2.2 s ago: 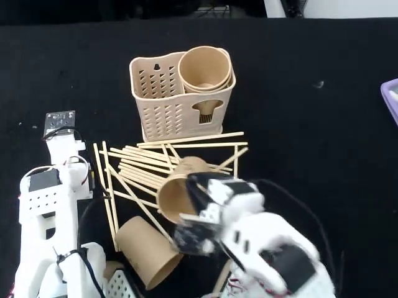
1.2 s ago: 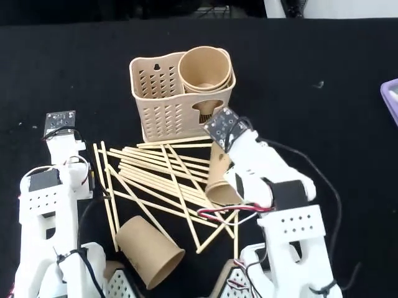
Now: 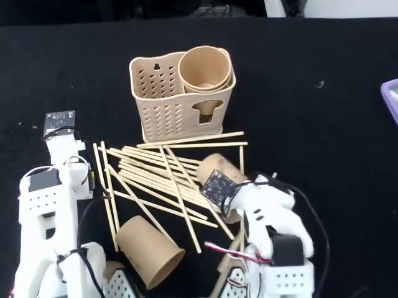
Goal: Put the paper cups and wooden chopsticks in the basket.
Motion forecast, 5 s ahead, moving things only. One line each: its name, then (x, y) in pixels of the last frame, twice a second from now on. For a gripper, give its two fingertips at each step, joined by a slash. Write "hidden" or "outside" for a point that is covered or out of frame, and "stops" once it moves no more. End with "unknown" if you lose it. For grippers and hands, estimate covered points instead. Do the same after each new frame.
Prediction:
brown paper cup: (225, 186) (243, 174) (236, 126) (230, 78) (207, 47) (205, 41) (202, 34) (200, 40) (202, 49) (206, 55) (210, 56)
wooden chopstick: (248, 222) (255, 225) stops
right gripper: (233, 195)/(254, 174) (254, 171)/(262, 160) (250, 121)/(259, 113) (246, 70)/(255, 65) (224, 39)/(234, 35) (222, 32)/(231, 30) (219, 26)/(229, 25) (218, 38)/(228, 36) (218, 45)/(228, 44) (219, 47)/(235, 45) (220, 45)/(247, 42)

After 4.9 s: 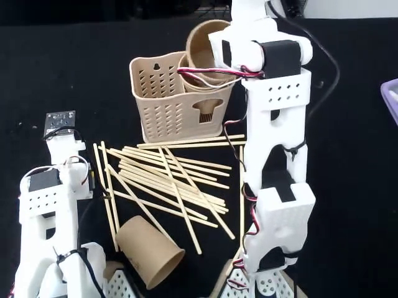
brown paper cup: (211, 53) (205, 67) stops
brown paper cup: (149, 253) (149, 253) (149, 253) (149, 253) (149, 253) (149, 253) (147, 252) (162, 226) (188, 182) (208, 135) (208, 69)
left gripper: (78, 169)/(82, 169) (78, 169)/(82, 169) (78, 169)/(82, 169) (78, 169)/(82, 169) (49, 169)/(52, 168) (24, 170)/(27, 168) outside outside outside (24, 170)/(28, 168) (33, 168)/(36, 166)
right gripper: (220, 45)/(246, 42) (220, 45)/(249, 42) (216, 117)/(237, 107) (211, 189)/(225, 173) (185, 227)/(180, 204) (172, 251)/(173, 225) (161, 250)/(164, 231) (173, 221)/(177, 206) (200, 172)/(204, 160) (223, 120)/(227, 111) (224, 58)/(233, 54)

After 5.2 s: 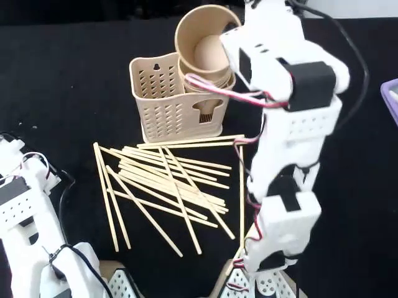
brown paper cup: (208, 42) (208, 40) (202, 46) (203, 55) (205, 63) stops
wooden chopstick: (106, 197) (106, 197) (106, 197) (106, 197) (106, 197) (106, 197) (106, 197) (106, 197) (106, 197) (93, 193) (77, 188)
wooden chopstick: (113, 196) (113, 196) (113, 196) (113, 196) (113, 196) (113, 196) (113, 196) (112, 195) (112, 195) (103, 190) (92, 184)
left gripper: (36, 168)/(40, 166) (36, 168)/(40, 166) (36, 168)/(40, 166) (36, 168)/(40, 166) (47, 167)/(51, 166) (74, 167)/(78, 165) (85, 169)/(99, 164) (85, 167)/(104, 161) (90, 164)/(98, 162) (82, 158)/(88, 157) (70, 152)/(77, 151)
right gripper: (225, 34)/(235, 31) (225, 31)/(234, 29) (221, 38)/(236, 37) (231, 40)/(255, 38) (249, 58)/(271, 57) (265, 112)/(282, 111) (261, 162)/(268, 161) (258, 175)/(263, 175) stops

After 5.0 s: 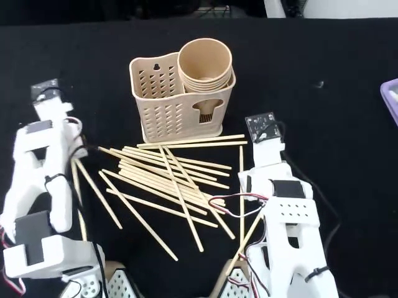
wooden chopstick: (77, 188) (77, 185) (78, 181) (68, 171) (74, 172) (76, 172) (75, 169) hidden (57, 55) (85, 50) (115, 46)
wooden chopstick: (92, 184) (97, 189) (74, 182) (66, 173) (69, 173) (70, 173) (72, 170) hidden (55, 58) (85, 53) (117, 47)
left gripper: (71, 151)/(76, 150) (65, 165)/(84, 161) (73, 161)/(79, 160) (63, 143)/(69, 143) (65, 150)/(79, 152) (68, 155)/(82, 157) (74, 155)/(80, 156) (34, 122)/(39, 121) (40, 39)/(50, 36) (71, 24)/(81, 22) (103, 15)/(113, 13)

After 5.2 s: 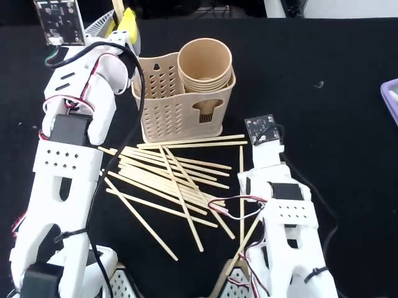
wooden chopstick: (129, 43) (158, 86) stops
wooden chopstick: (132, 45) (172, 88) stops
wooden chopstick: (138, 215) (138, 215) (138, 215) (138, 215) (138, 215) (137, 216) (135, 219) (133, 221) stops
wooden chopstick: (181, 199) (181, 199) (181, 199) (177, 202) (171, 206) (161, 212) (145, 219) (130, 226) (124, 228) stops
wooden chopstick: (149, 166) (149, 166) (149, 166) (148, 168) (146, 170) (140, 175) (128, 184) (116, 192) (111, 196) stops
wooden chopstick: (200, 192) (200, 192) (200, 192) (198, 195) (196, 200) (198, 204) (207, 208) (216, 213) (219, 212) (223, 210) (225, 206)
wooden chopstick: (172, 186) (172, 186) (172, 186) (172, 187) (172, 188) (174, 191) (181, 194) (187, 197) (188, 197) (191, 196) (199, 194)
left gripper: (118, 10)/(128, 9) (112, 21)/(131, 19) (74, 117)/(87, 113) (58, 156)/(68, 153) (58, 158)/(65, 155) stops
right gripper: (257, 178)/(262, 178) (257, 178)/(262, 178) (258, 165)/(265, 163) (237, 171)/(247, 165) (202, 189)/(216, 177) (183, 201)/(200, 185) (191, 203)/(205, 189) (198, 205)/(211, 192) (202, 206)/(210, 196) (208, 208)/(216, 196) (213, 206)/(221, 194)

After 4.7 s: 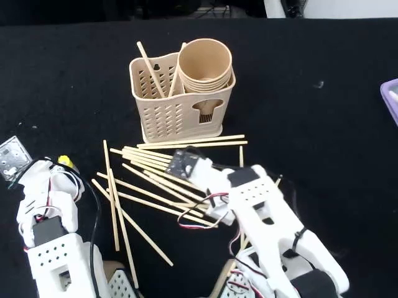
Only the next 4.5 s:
wooden chopstick: (226, 210) (224, 203) (212, 195) (206, 195) (203, 194) (202, 188) (185, 181) (151, 156) (141, 103) (131, 51)
wooden chopstick: (194, 196) (202, 192) (206, 192) (206, 194) (203, 193) (202, 188) (187, 185) (157, 163) (146, 107) (135, 51)
right gripper: (211, 209)/(221, 195) (214, 204)/(221, 193) (216, 201)/(221, 194) (216, 203)/(221, 195) (215, 203)/(221, 195) (218, 200)/(222, 193) (204, 195)/(208, 189) (173, 172)/(178, 165) (152, 115)/(158, 108) (131, 58)/(139, 51)

